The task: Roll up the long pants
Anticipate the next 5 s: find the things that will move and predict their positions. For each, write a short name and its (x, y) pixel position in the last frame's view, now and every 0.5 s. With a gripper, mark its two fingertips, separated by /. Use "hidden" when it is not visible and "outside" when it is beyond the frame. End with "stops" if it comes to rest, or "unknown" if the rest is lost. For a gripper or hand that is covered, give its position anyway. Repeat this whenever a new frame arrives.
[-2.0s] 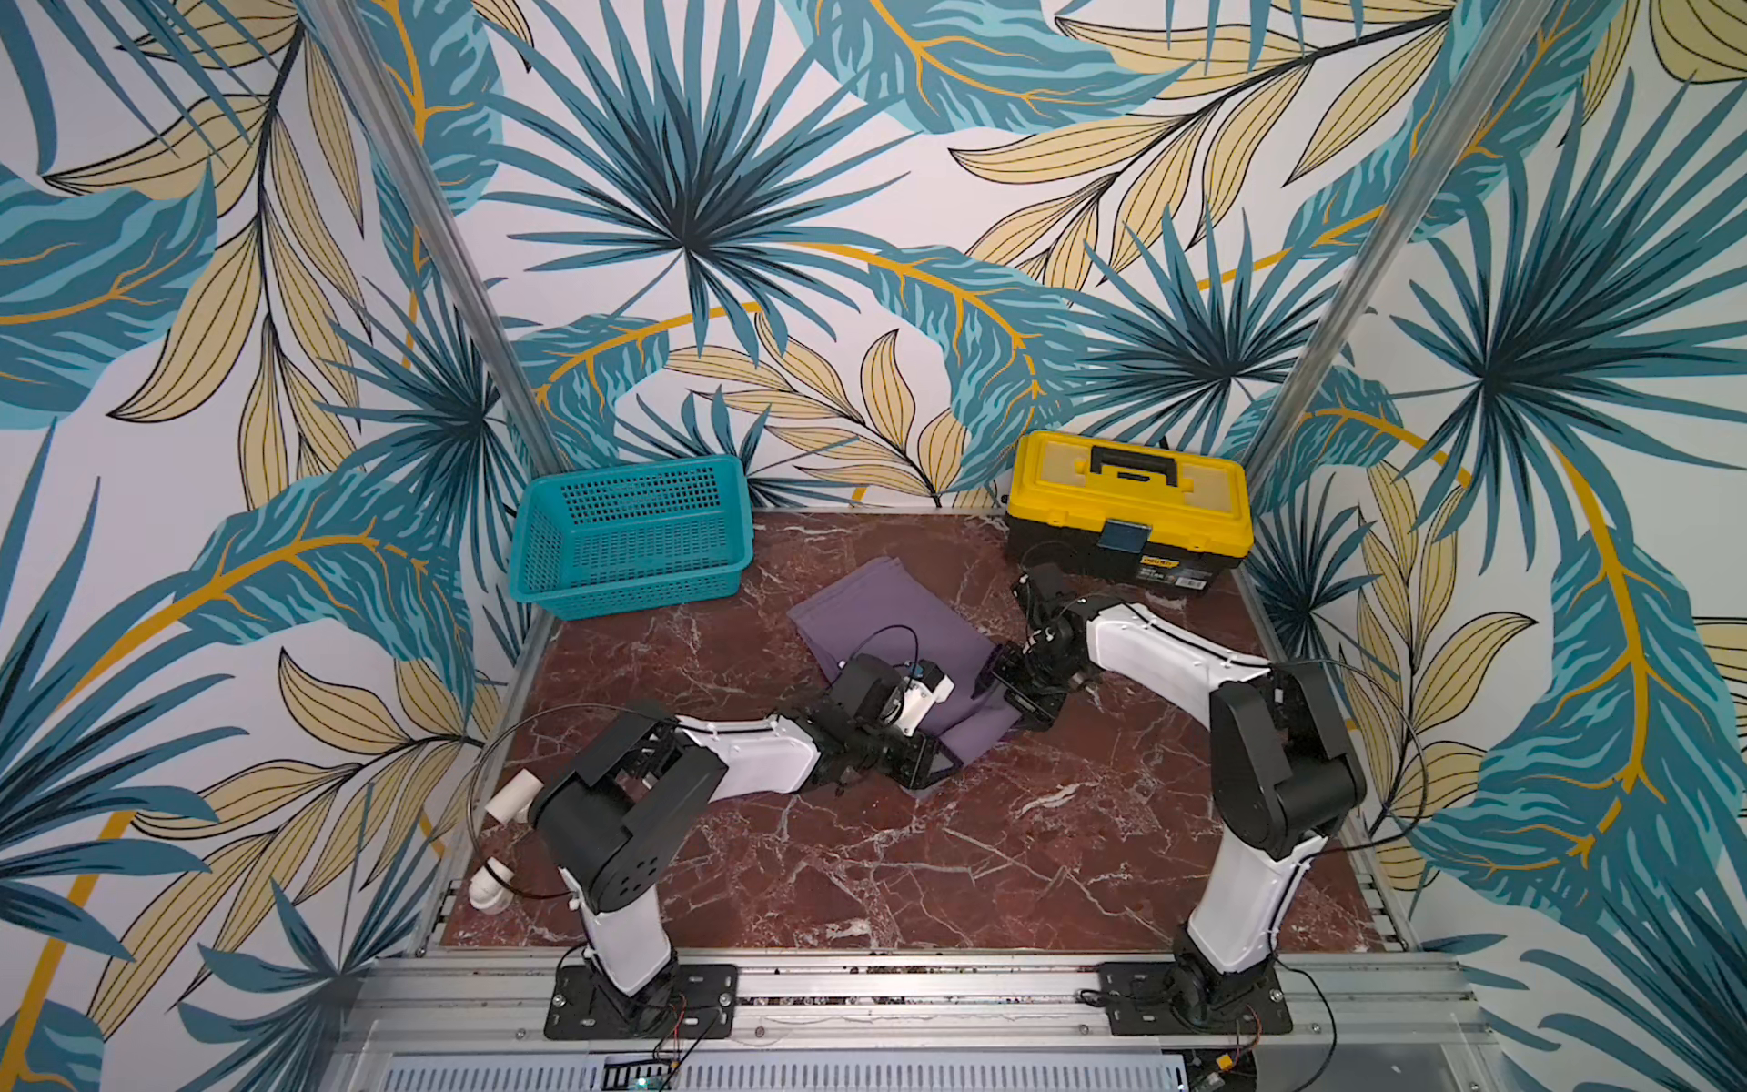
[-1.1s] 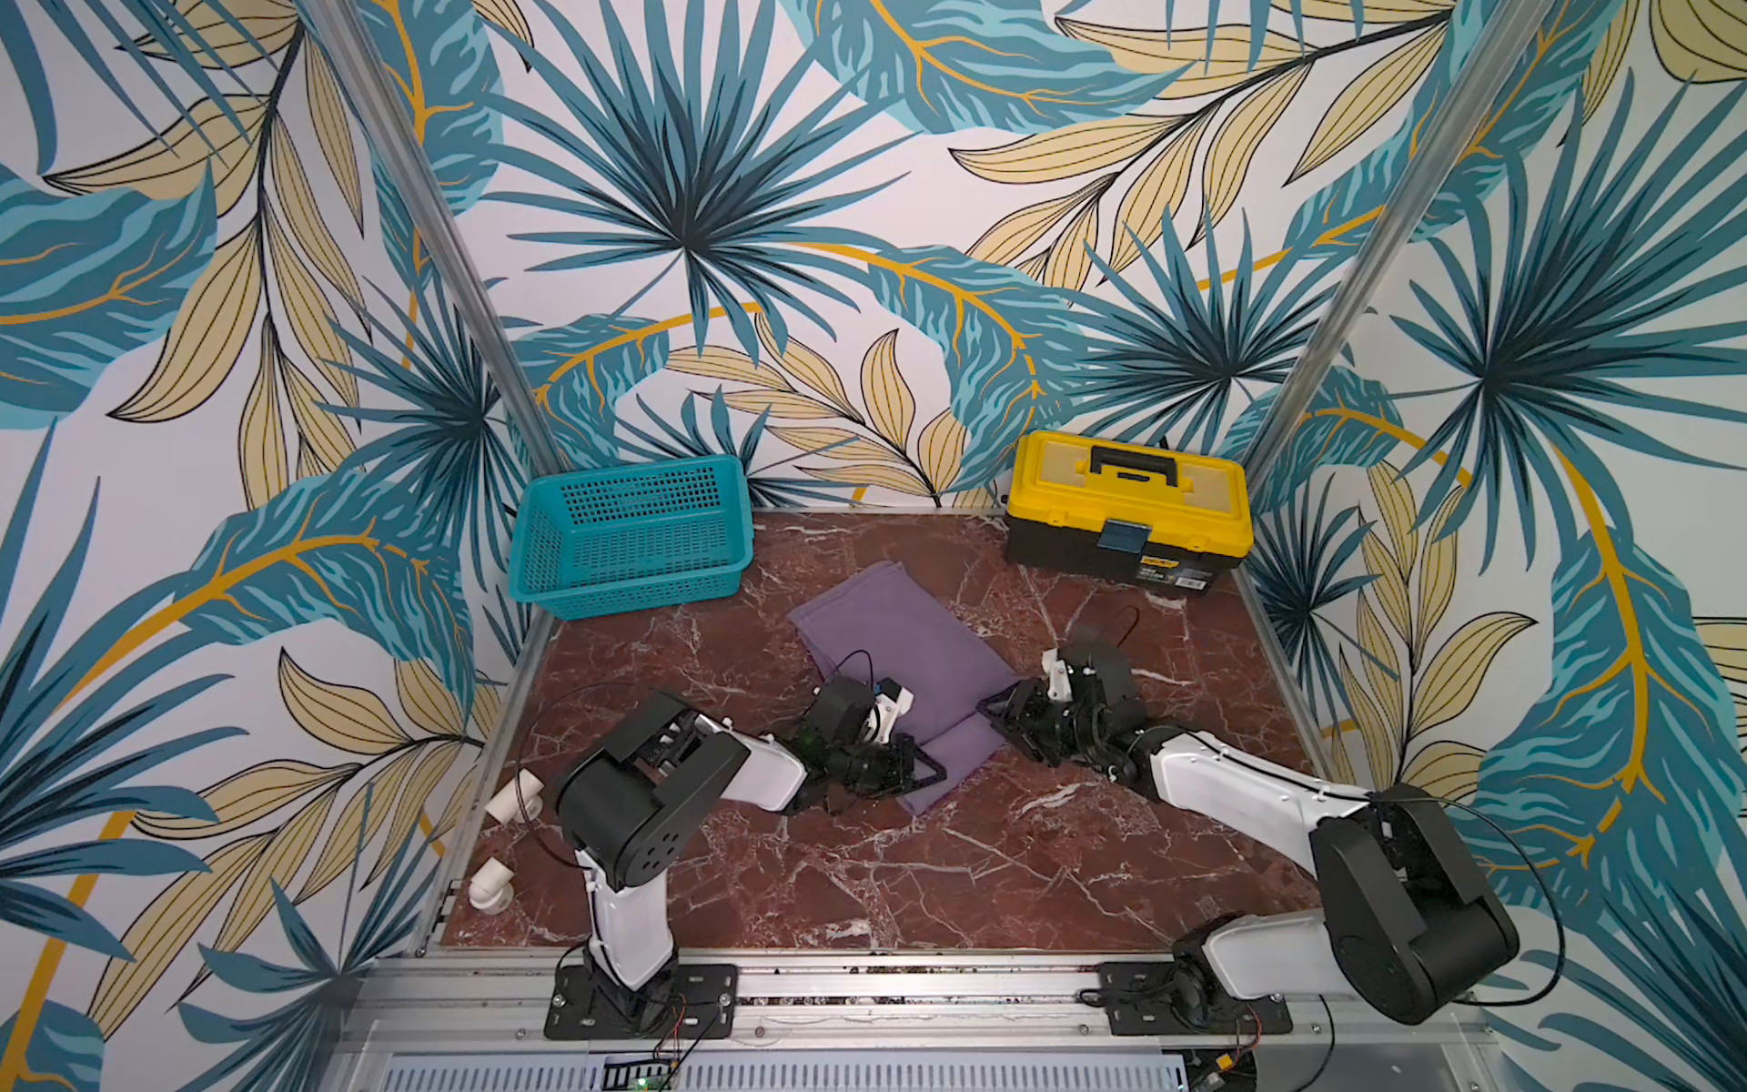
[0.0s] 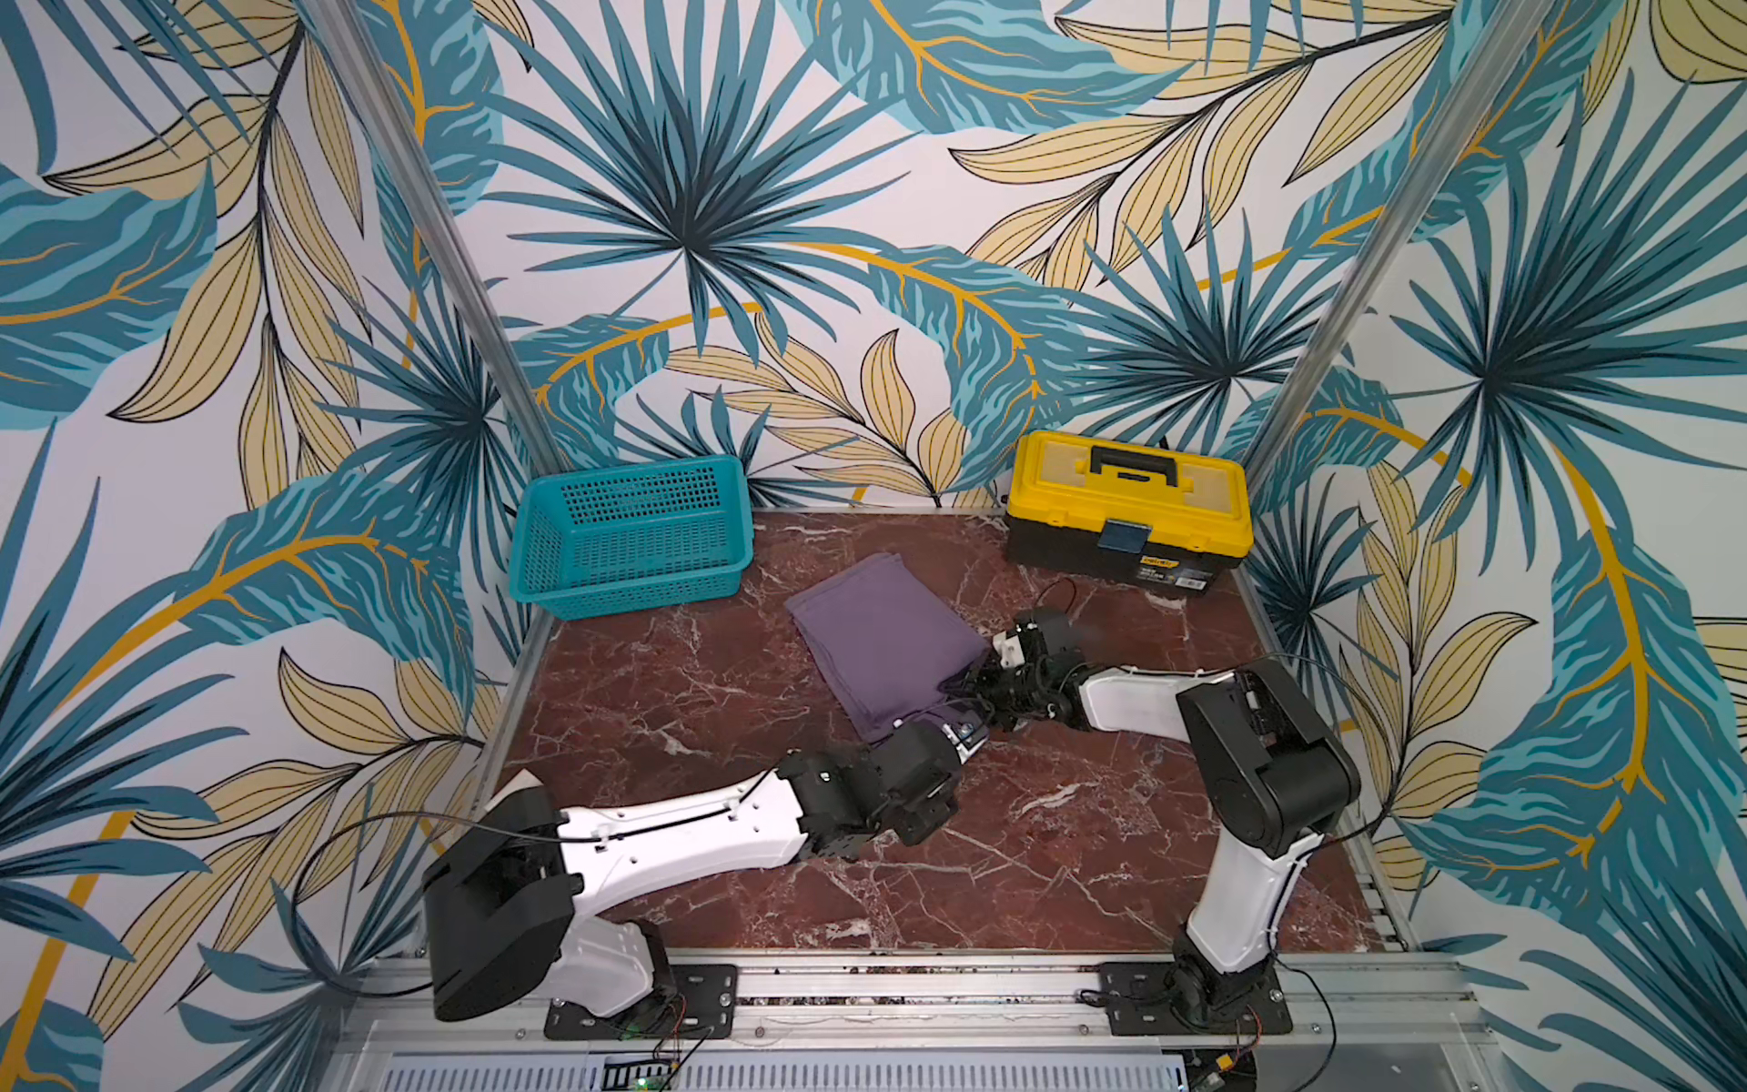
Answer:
purple long pants: (890, 650) (890, 647) (917, 669) (918, 672) (913, 671) (920, 667) (925, 663) (926, 667) (928, 682) stops
robot's left gripper: (914, 755)/(944, 793) (899, 750)/(913, 773) (932, 754)/(934, 756) (940, 755)/(942, 755) (936, 748)/(938, 748) (874, 716)/(904, 726) (931, 752)/(974, 813) (955, 769)/(960, 775) (940, 761)/(946, 762) (896, 753)/(922, 763) (932, 761)/(970, 827)
robot's right gripper: (943, 689)/(952, 701) (942, 688)/(952, 701) (992, 663)/(1011, 687) (1009, 719)/(1035, 749) (965, 695)/(988, 720) (966, 695)/(974, 704) (994, 717)/(1002, 727) (985, 713)/(1009, 737) (977, 688)/(1010, 719) (962, 709)/(973, 719) (973, 734)/(986, 743)

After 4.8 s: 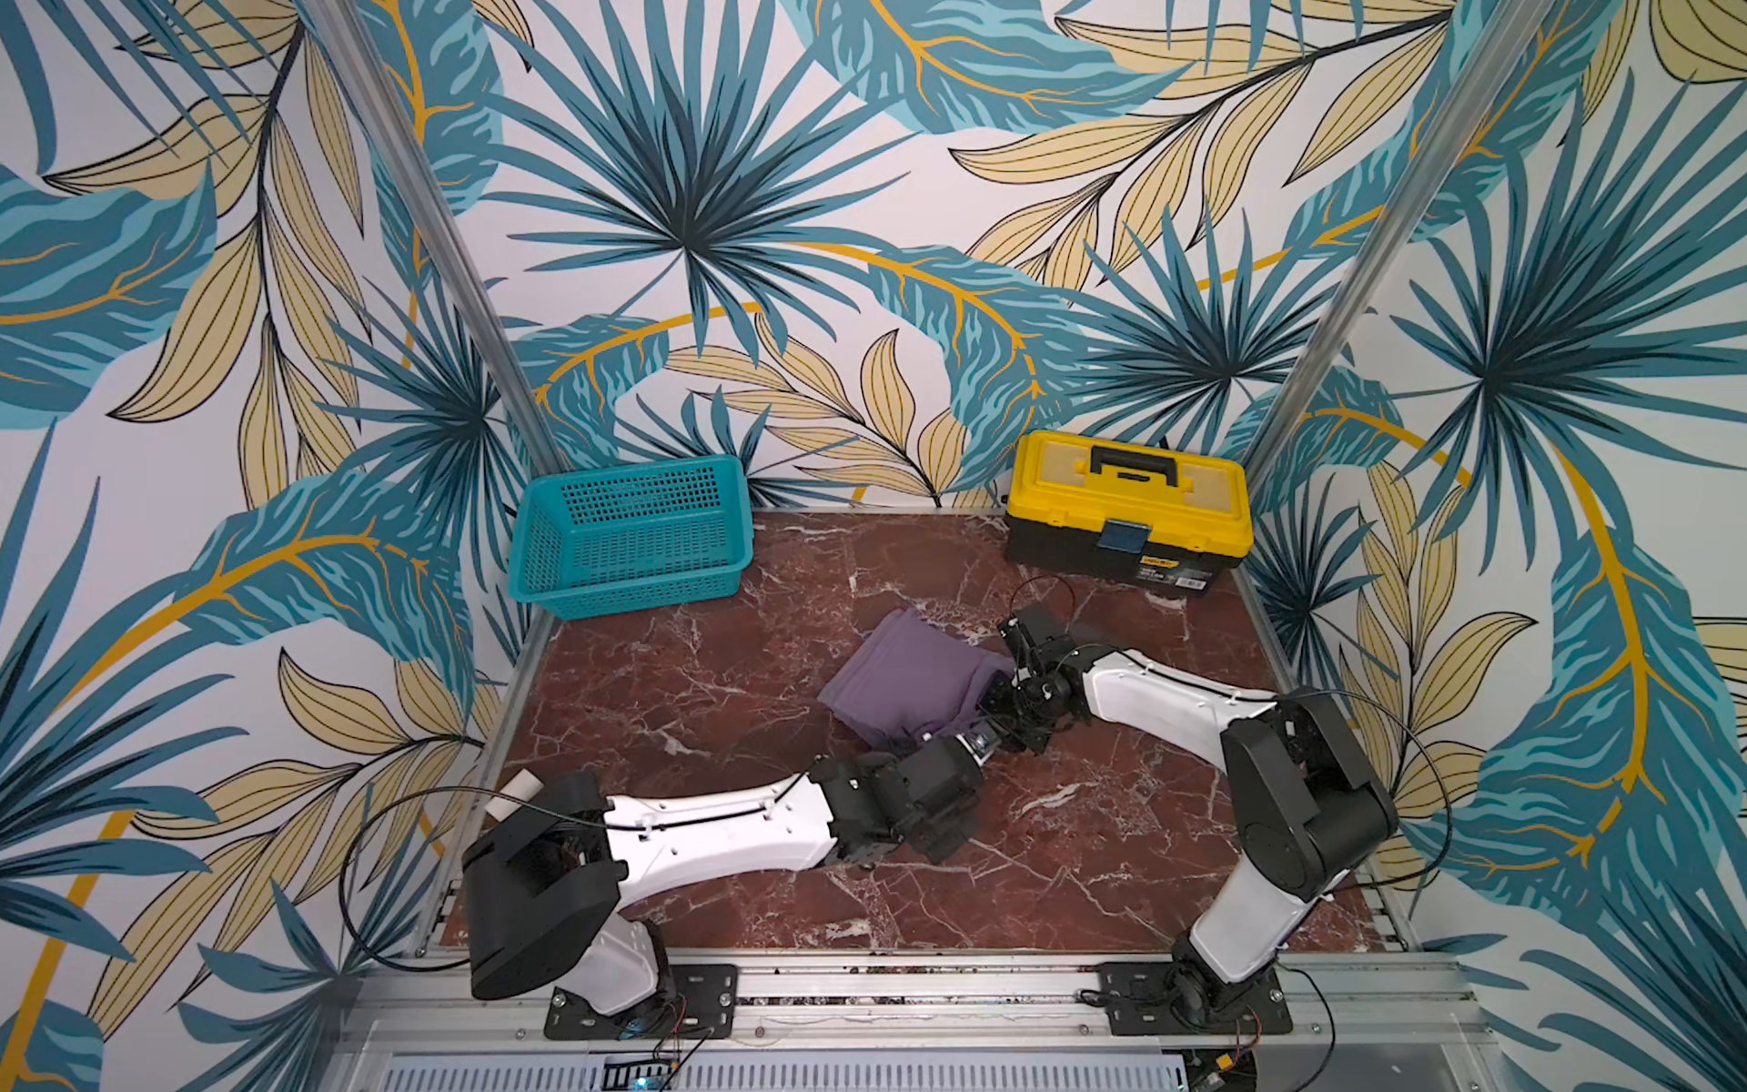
robot's left gripper: (910, 751)/(957, 811) (936, 770)/(956, 808) (935, 762)/(938, 764) (929, 755)/(931, 756) (899, 750)/(925, 757) (924, 767)/(974, 820) (952, 771)/(953, 772) (922, 755)/(927, 756) (906, 750)/(915, 751) (868, 758)/(924, 812) (911, 767)/(923, 777)
robot's right gripper: (973, 729)/(985, 738) (970, 732)/(983, 743) (955, 678)/(994, 712) (939, 699)/(974, 729) (953, 714)/(962, 721) (970, 730)/(980, 739) (947, 708)/(980, 739) (942, 678)/(982, 722) (932, 693)/(939, 700) (948, 724)/(961, 735) (926, 725)/(947, 743)

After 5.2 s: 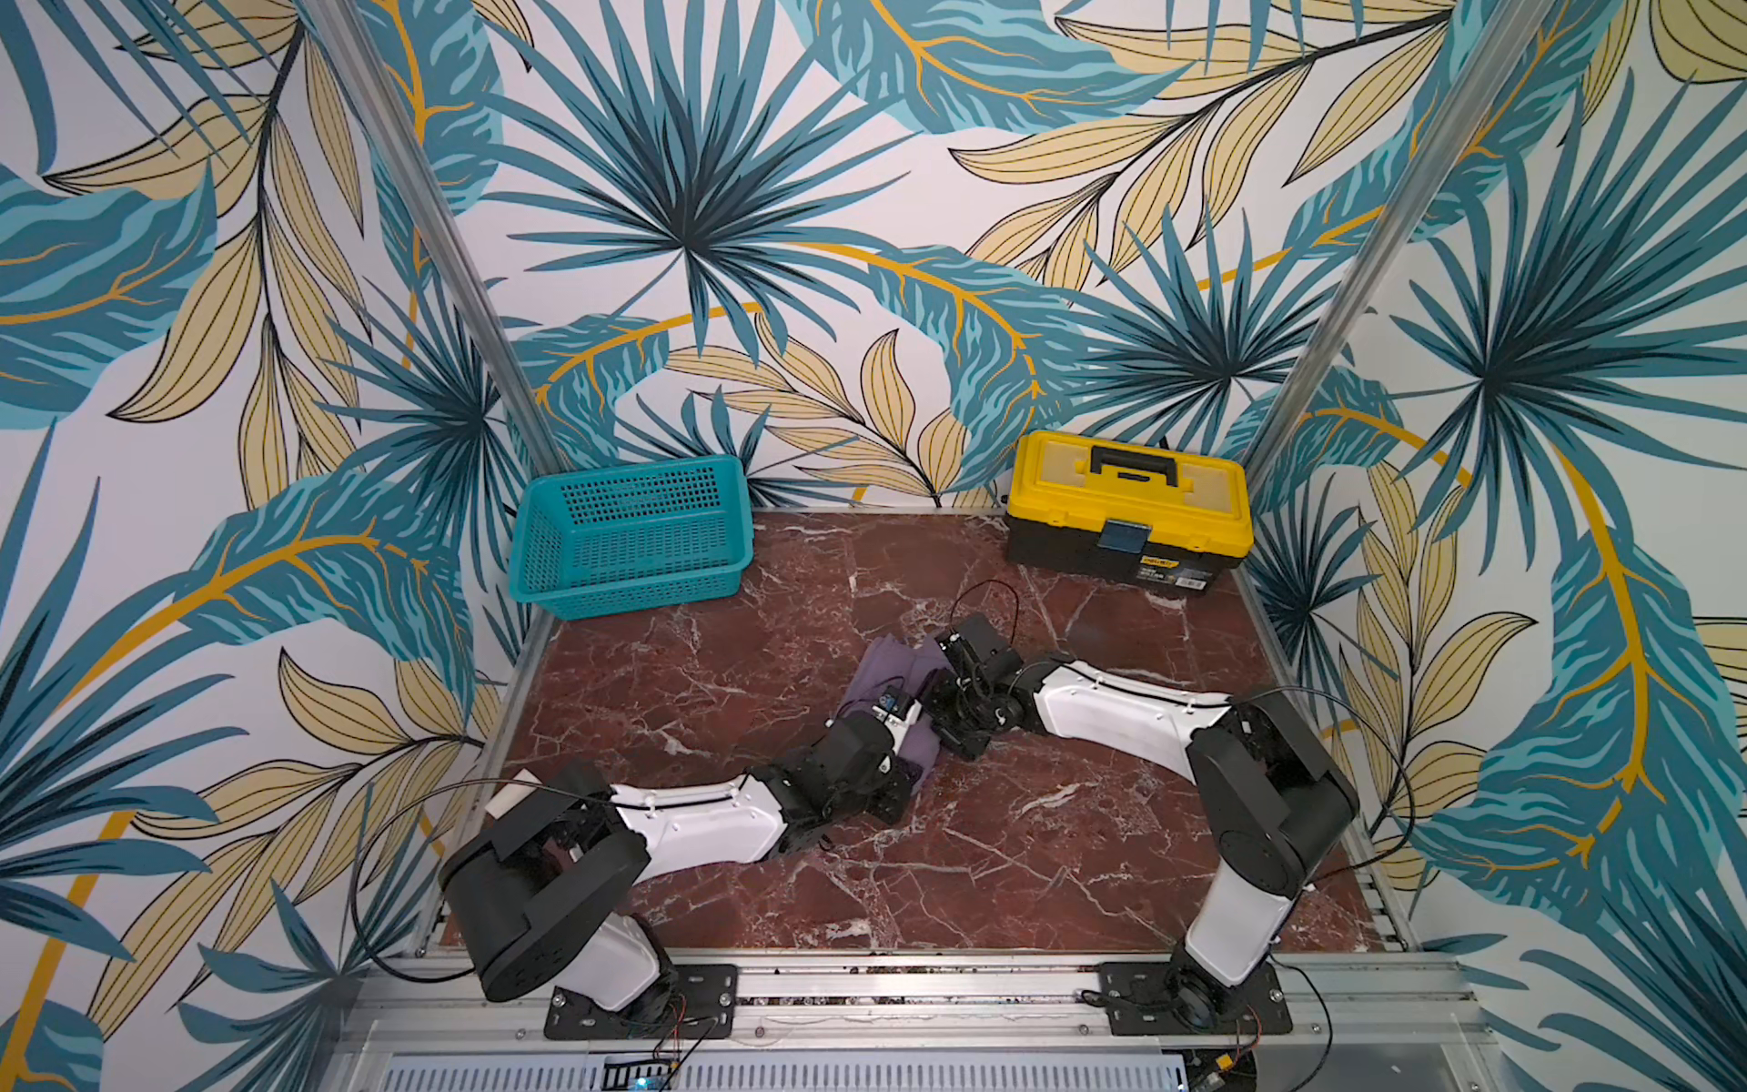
purple long pants: (890, 707) (874, 703) (875, 702) (877, 702) (878, 702) (879, 702) (875, 702) (886, 693) (906, 680) (922, 674) (917, 699)
teal plastic basket: (630, 535) (630, 535) (630, 535) (630, 535) (630, 535) (630, 535) (630, 535) (630, 535) (630, 535) (636, 537) (665, 547)
robot's left gripper: (901, 763)/(915, 771) (874, 747)/(886, 748) (881, 746)/(893, 746) (888, 745)/(899, 744) (889, 745)/(900, 743) (883, 743)/(894, 741) (881, 744)/(892, 742) (878, 738)/(897, 734) (728, 726)/(790, 709) (604, 682)/(638, 638) (598, 602)/(618, 558)
robot's right gripper: (905, 711)/(937, 738) (875, 695)/(911, 718) (864, 683)/(921, 697) (889, 637)/(946, 650) (882, 662)/(926, 680) (878, 673)/(923, 692) (879, 680)/(925, 702) (873, 680)/(907, 696) (947, 651)/(982, 652) (925, 645)/(959, 631) (921, 651)/(955, 635)

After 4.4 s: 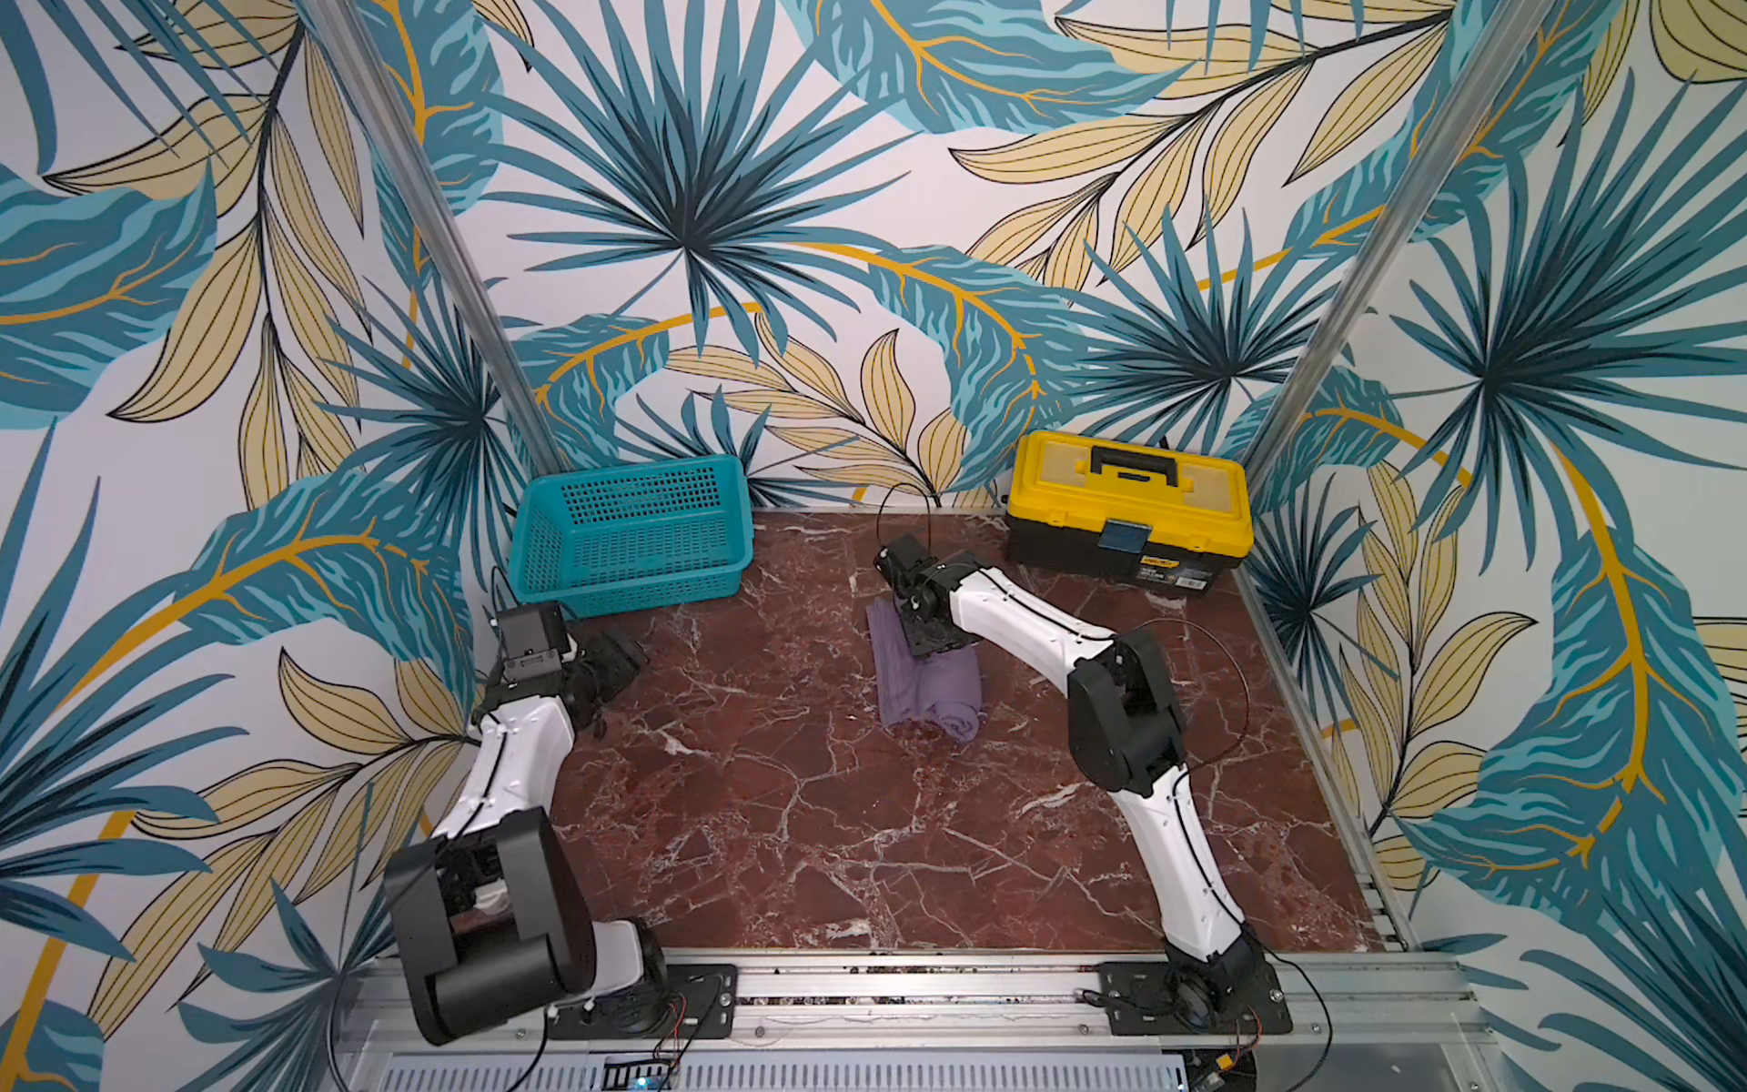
purple long pants: (923, 669) (918, 694) (914, 720) (909, 745) (854, 668) (822, 613) (876, 647) (876, 656) (869, 644) stops
teal plastic basket: (630, 535) (660, 545) (689, 555) (718, 565) (747, 595) (777, 621) (813, 628) stops
robot's left gripper: (601, 688)/(640, 647) (601, 609)/(623, 565) (603, 603)/(610, 580) (654, 624)/(655, 618) (711, 682)/(713, 676) (719, 692)/(719, 686) (755, 694)/(756, 687) (780, 691)/(782, 685) (769, 716)/(769, 709) stops
robot's right gripper: (927, 644)/(962, 631) (922, 649)/(956, 633) (927, 659)/(941, 652) (908, 713)/(922, 706) (809, 570)/(819, 570) (825, 589)/(838, 594) (904, 614)/(921, 612) (903, 631)/(947, 623) (860, 585)/(924, 590) (808, 599)/(865, 604) (810, 597)/(867, 608)

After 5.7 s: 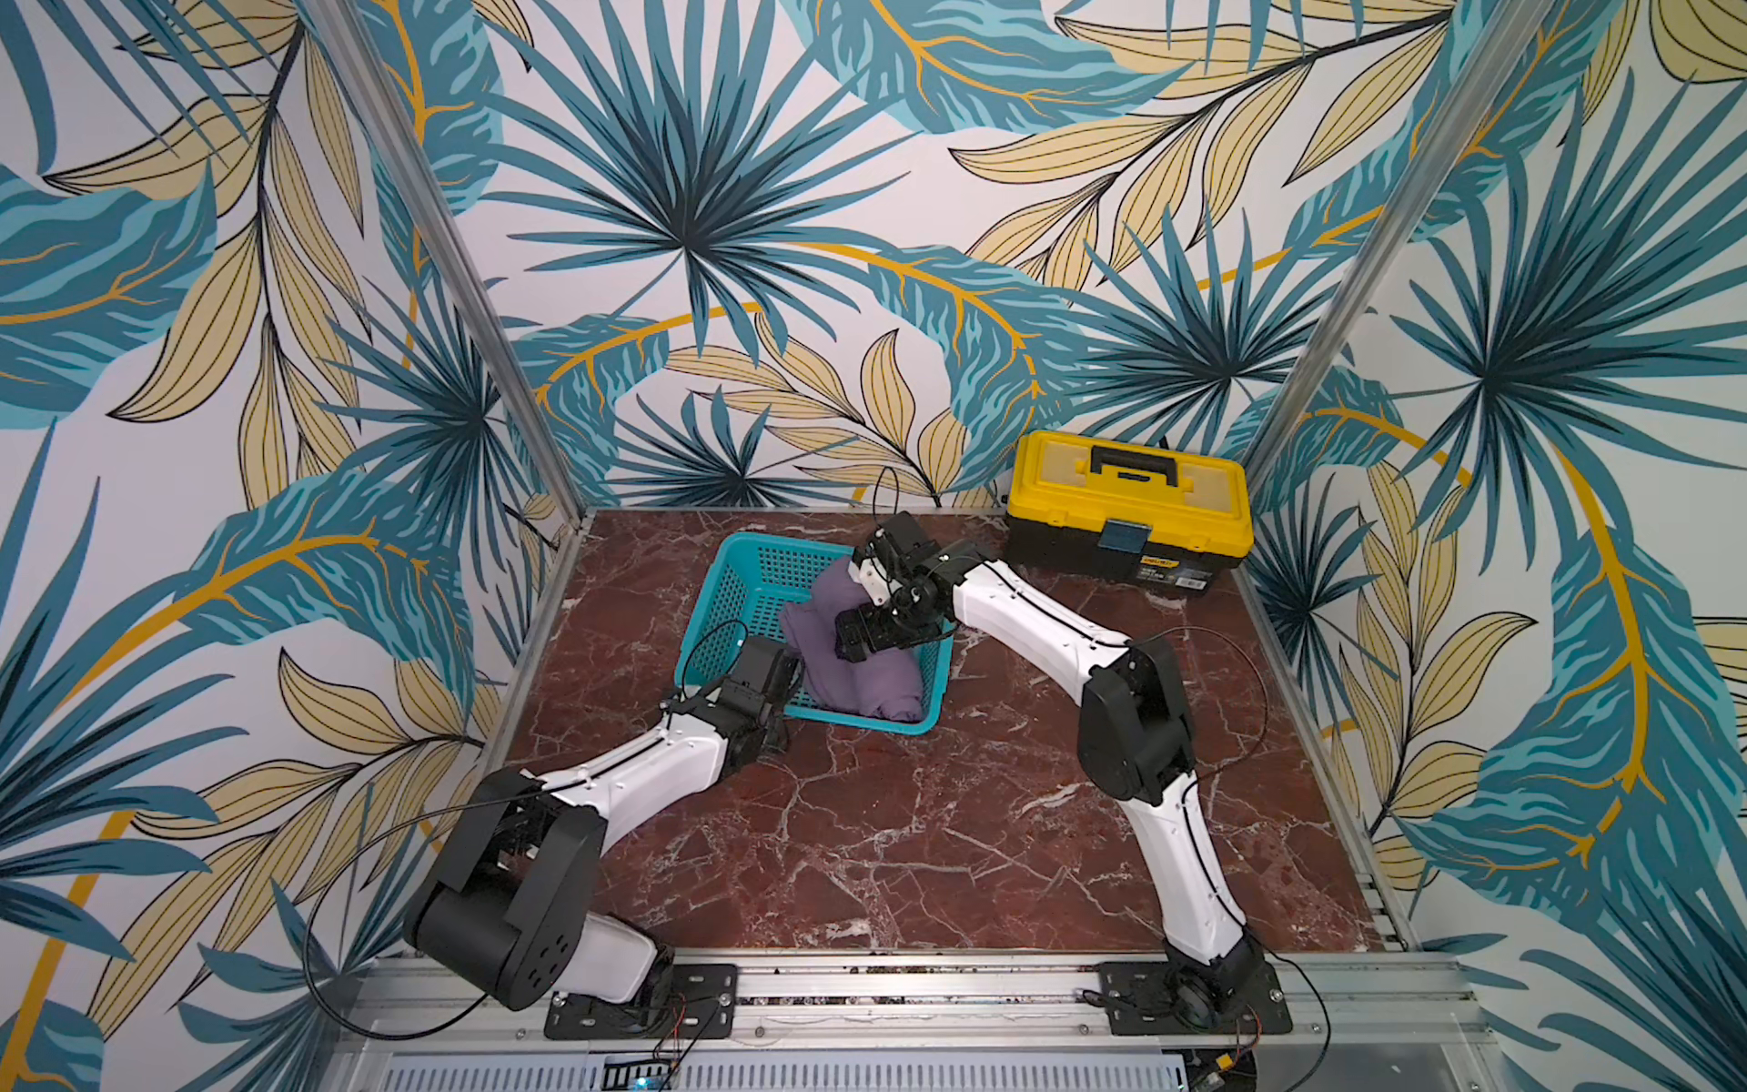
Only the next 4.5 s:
purple long pants: (854, 644) (857, 644) (870, 632) (894, 628) (880, 630) (851, 619) (746, 562) (700, 528) (695, 513) (693, 511)
teal plastic basket: (816, 631) (824, 626) (814, 623) (813, 625) (821, 623) (797, 619) (700, 582) (656, 554) (648, 538) (649, 535)
robot's left gripper: (763, 701)/(763, 695) (772, 689)/(773, 683) (756, 696)/(757, 689) (759, 697)/(760, 691) (769, 692)/(770, 686) (754, 700)/(755, 694) (671, 669)/(670, 663) (629, 593)/(618, 533) (696, 597)/(756, 565) (699, 679)/(764, 693)
robot's right gripper: (839, 653)/(892, 637) (863, 655)/(894, 645) (903, 608)/(918, 602) (922, 604)/(939, 602) (896, 633)/(912, 632) (849, 636)/(911, 631) (825, 518)/(891, 524) (847, 551)/(908, 558) (970, 569)/(1035, 574) (1091, 656)/(1159, 659)

